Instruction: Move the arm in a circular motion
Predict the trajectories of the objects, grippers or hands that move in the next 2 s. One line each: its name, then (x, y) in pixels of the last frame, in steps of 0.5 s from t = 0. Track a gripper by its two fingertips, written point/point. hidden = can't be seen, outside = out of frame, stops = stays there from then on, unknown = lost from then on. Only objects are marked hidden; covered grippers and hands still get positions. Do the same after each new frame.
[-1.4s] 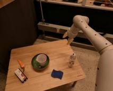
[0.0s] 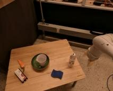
robot's right gripper: (87, 65)/(82, 55) (76, 64)/(67, 54) (62, 56)/(51, 48) (63, 49)/(54, 41) (67, 44)/(61, 36)

